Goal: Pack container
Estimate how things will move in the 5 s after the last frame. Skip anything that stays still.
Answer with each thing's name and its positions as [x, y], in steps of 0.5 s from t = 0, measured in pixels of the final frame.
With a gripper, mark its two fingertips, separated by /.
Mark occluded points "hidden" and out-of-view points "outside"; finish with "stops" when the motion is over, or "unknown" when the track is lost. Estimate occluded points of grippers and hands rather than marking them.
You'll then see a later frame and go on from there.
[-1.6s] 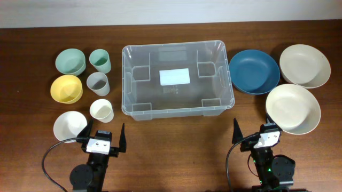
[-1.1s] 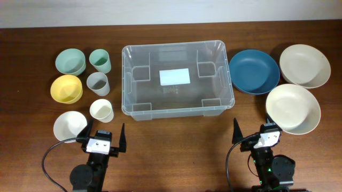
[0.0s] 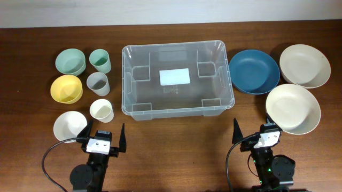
robot's right gripper: [235, 119]/[264, 115] [235, 119]/[264, 115] [234, 118]/[262, 112] [259, 117]/[294, 118] [269, 104]/[296, 120] [314, 127]/[323, 157] [308, 125]/[315, 153] [302, 130]/[309, 156] [305, 120]/[312, 145] [299, 118]/[305, 142] [298, 119]/[304, 143]

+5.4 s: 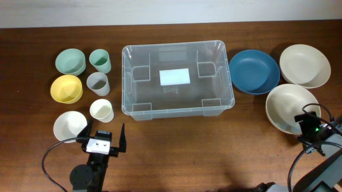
cream large bowl: [293, 109] [293, 109] [292, 109] [292, 109] [290, 108] [278, 83] [266, 57] [248, 39] [204, 49] [168, 58] [164, 65]
robot's right gripper: [298, 117]/[304, 139] [299, 118]/[304, 137] [299, 120]/[304, 134] [300, 123]/[302, 130] [297, 131]/[297, 131] [302, 131]/[302, 131] [321, 104]/[321, 104] [250, 51]/[250, 51] [192, 62]/[192, 62] [189, 70]/[189, 70] [183, 77]/[183, 77]

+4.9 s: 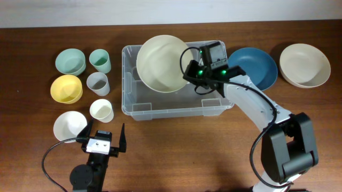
cream large bowl: [165, 63] [161, 69] [161, 73] [160, 77] [159, 80] [159, 81] stops
robot's right gripper: [185, 75]/[185, 75] [183, 79]/[183, 79] [183, 82]/[183, 82] [182, 86]/[183, 86] [180, 87]/[181, 88] [178, 87]/[181, 89] [171, 85]/[183, 90] [175, 83]/[187, 87] [193, 43]/[216, 53] [276, 42]/[296, 62] [263, 66]/[281, 84]

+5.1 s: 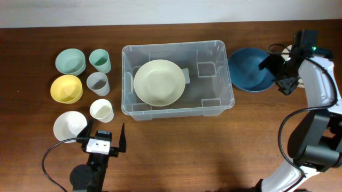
blue large bowl: [252, 69] [252, 69] [252, 69] [252, 69] [252, 69] [252, 70] [251, 71] [257, 65] [269, 47] [242, 31] [175, 53]
beige large bowl: [305, 66] [305, 66] [305, 66] [305, 66] [305, 66] [305, 66] [305, 66] [307, 66] [311, 66] stops
robot's right gripper: [261, 69]/[278, 87] [255, 75]/[270, 93] [254, 76]/[269, 94] [251, 79]/[266, 97] [256, 84]/[263, 93] [258, 88]/[262, 92] [259, 89]/[259, 89] [270, 90]/[270, 90] [278, 68]/[278, 68] [253, 43]/[253, 43] [196, 66]/[196, 66]

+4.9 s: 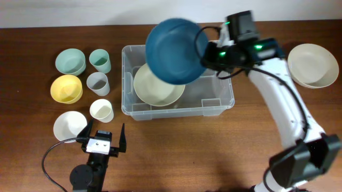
blue large bowl: [177, 51] [168, 61] [162, 68] [158, 71] [156, 74] [158, 77] [158, 79] stops
robot's right gripper: [201, 62]/[201, 62] [188, 71]/[188, 71] [183, 77]/[183, 77] [180, 79]/[180, 79] [177, 80]/[178, 80] [177, 82]/[178, 82] [172, 80]/[182, 84] [176, 82]/[179, 83] [176, 83]/[179, 84] [176, 70]/[183, 73] [184, 68]/[193, 71]

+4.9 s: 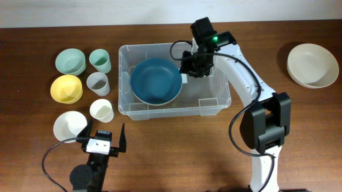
beige large bowl: [313, 66] [313, 66] [313, 66] [313, 66] [313, 66] [313, 66] [313, 68] [307, 67] [297, 57] [260, 34] [204, 35]
robot's right gripper: [181, 71]/[188, 73] [249, 32]/[271, 47] [313, 59]/[328, 81] [315, 72]/[324, 96] [309, 78]/[315, 101] [310, 82]/[315, 100] [310, 88]/[313, 95] [312, 91]/[312, 91] [305, 80]/[305, 80] [293, 51]/[293, 51] [217, 43]/[217, 43]

